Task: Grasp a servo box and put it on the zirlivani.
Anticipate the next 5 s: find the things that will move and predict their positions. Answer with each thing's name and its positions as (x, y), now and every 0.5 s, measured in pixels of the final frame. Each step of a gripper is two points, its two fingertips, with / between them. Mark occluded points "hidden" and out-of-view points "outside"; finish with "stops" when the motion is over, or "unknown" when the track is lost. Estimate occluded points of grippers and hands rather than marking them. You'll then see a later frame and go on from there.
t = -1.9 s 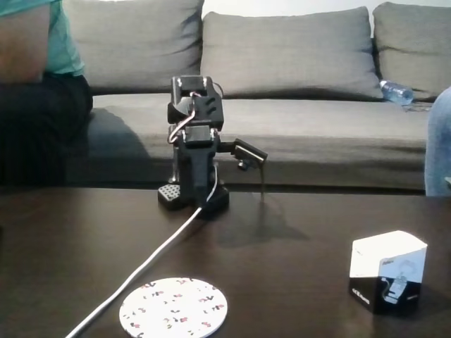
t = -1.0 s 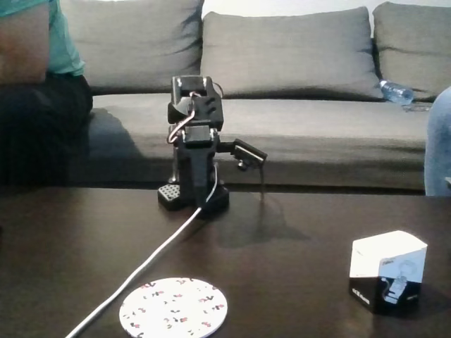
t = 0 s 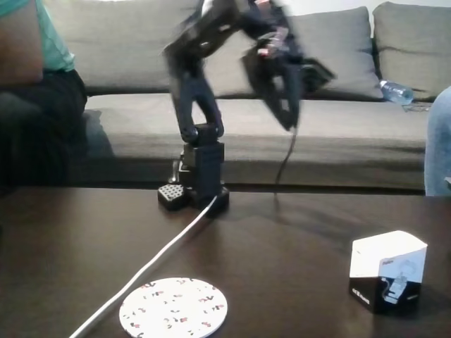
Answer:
white and black servo box: (388, 272) (388, 272) (388, 272) (388, 272) (388, 272) (387, 272) (387, 271) (379, 268) (379, 244) (254, 231) (155, 236)
gripper: (291, 131)/(291, 131) (338, 176)/(354, 176) (348, 190)/(391, 191) (337, 216)/(390, 225) (347, 216)/(406, 219) (349, 246)/(408, 255) (358, 248)/(418, 254) (353, 268)/(410, 280) (359, 251)/(390, 254) (252, 227)/(271, 231) (141, 231)/(141, 241)

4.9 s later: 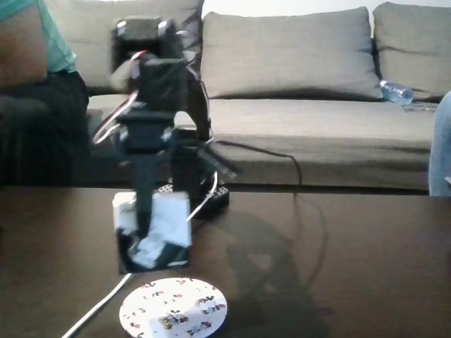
white and black servo box: (152, 232) (167, 253) (164, 258) (163, 262) (165, 269) (166, 277) stops
gripper: (144, 229)/(146, 239) (157, 245)/(160, 260) (157, 252)/(159, 268) (156, 256)/(158, 272) (157, 256)/(159, 279) (164, 242)/(169, 263) (163, 179)/(165, 181) (183, 229)/(183, 229) (200, 226)/(200, 226) (199, 222)/(199, 222) (202, 219)/(202, 219)

